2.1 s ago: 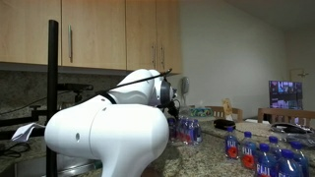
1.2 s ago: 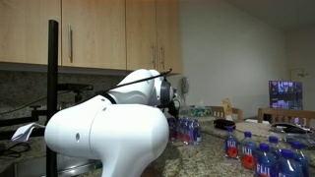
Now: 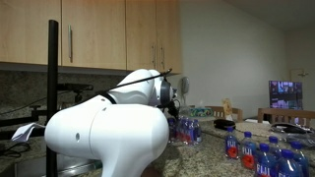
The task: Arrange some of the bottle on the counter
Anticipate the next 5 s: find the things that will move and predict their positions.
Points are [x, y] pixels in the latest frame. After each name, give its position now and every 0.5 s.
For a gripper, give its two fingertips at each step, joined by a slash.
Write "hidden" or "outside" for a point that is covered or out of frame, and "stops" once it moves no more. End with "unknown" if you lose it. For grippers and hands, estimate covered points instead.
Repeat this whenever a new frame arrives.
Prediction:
gripper: [178, 119]/[178, 120] [178, 119]/[178, 120] [178, 119]/[178, 120] [178, 119]/[178, 120] [178, 119]/[178, 120] [178, 120]/[178, 120] [178, 120]/[178, 120] [178, 120]/[178, 120] [178, 120]/[178, 120] [178, 120]/[178, 120] [179, 100]/[175, 101]

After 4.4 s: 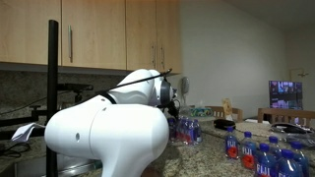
gripper: [178, 120]/[178, 120] [179, 106]/[176, 106] [178, 96]/[171, 96] [175, 108]/[168, 107] [173, 113]/[167, 112] [174, 121]/[168, 120] [172, 123]/[169, 122] [169, 123]/[169, 123] [171, 122]/[169, 121] stops

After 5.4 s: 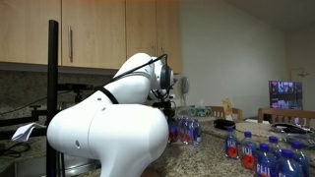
Fiji water bottle: [173, 131] [176, 119] [189, 113] [206, 119] [212, 125] [218, 129] [229, 140] [237, 150] [244, 158] [246, 162] [246, 164]
gripper: [173, 121]/[171, 121] [177, 107]/[175, 107] [190, 101]/[188, 101] [206, 106]/[203, 106] [213, 111]/[211, 111] [216, 114]/[214, 113] [232, 122]/[230, 121] [237, 136]/[232, 134] [243, 139]/[237, 137] [248, 144]/[242, 142] [248, 146]/[242, 144]

